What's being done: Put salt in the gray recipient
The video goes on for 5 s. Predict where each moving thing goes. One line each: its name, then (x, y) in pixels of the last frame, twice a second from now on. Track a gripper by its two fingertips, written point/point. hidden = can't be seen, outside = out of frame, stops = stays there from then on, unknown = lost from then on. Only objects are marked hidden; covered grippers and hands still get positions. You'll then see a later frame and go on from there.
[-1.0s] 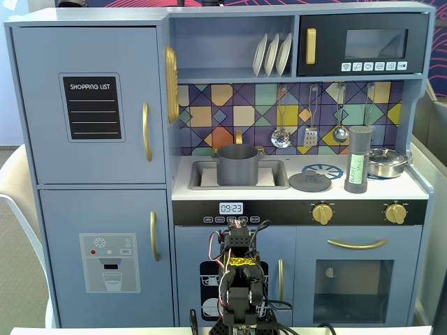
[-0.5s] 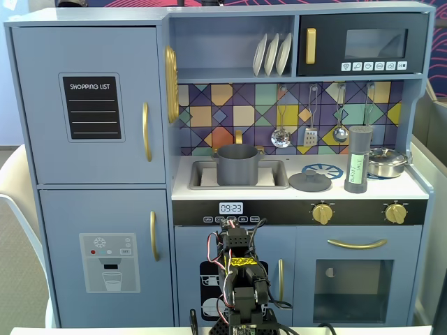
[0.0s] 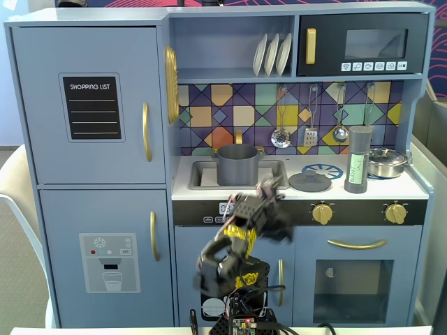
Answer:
gray salt shaker with green label: (358, 159) (358, 159) (358, 159) (358, 159) (358, 159) (354, 148) (274, 123) (237, 112) (228, 111) (220, 110) (220, 110)
black robot gripper: (286, 230)/(292, 233) (339, 170)/(349, 173) (346, 157)/(363, 160) (351, 155)/(374, 156) (353, 154)/(376, 154) (347, 140)/(369, 140) (273, 128)/(278, 113) (236, 122)/(239, 101) (225, 121)/(233, 101) (214, 119)/(228, 100) (214, 119)/(228, 100)

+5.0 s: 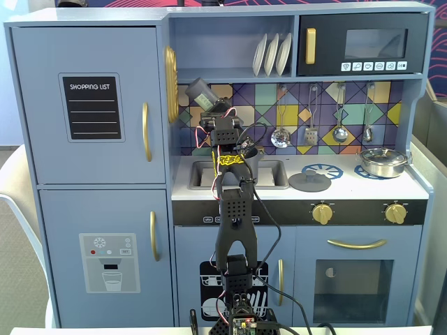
gray salt shaker with green label: (220, 110) (223, 115) (284, 123) (340, 141) (351, 141) (353, 149) (357, 158) stops
black robot gripper: (214, 119)/(228, 100) (217, 124)/(231, 105) (278, 122)/(298, 130) (333, 136)/(356, 139) (344, 135)/(367, 137) (346, 142)/(369, 143) (350, 152)/(372, 154) (350, 153)/(374, 155) (339, 160)/(360, 162) (290, 189)/(300, 191) (238, 229)/(242, 229)

